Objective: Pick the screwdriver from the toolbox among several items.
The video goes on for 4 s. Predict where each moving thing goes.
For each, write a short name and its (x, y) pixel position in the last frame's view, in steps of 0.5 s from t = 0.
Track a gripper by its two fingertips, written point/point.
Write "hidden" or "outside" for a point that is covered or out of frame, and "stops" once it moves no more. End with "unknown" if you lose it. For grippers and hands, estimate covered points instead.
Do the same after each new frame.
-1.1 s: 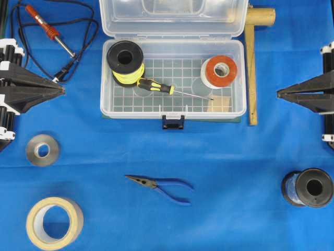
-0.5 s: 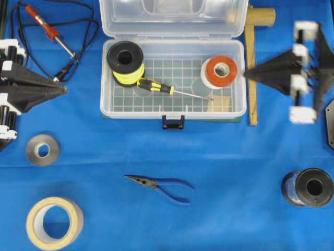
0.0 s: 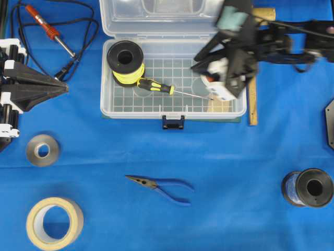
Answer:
yellow and black screwdriver: (173, 90) (173, 90) (175, 93) (180, 100) (182, 114) (173, 151) (169, 165) stops
robot's right gripper: (191, 72)/(198, 57) (163, 93)/(177, 70) (162, 94)/(171, 78) (170, 84)/(176, 73) (177, 131)/(181, 118) (161, 170)/(165, 158) (157, 171)/(162, 159) (162, 166)/(173, 136) (229, 137)/(235, 102)

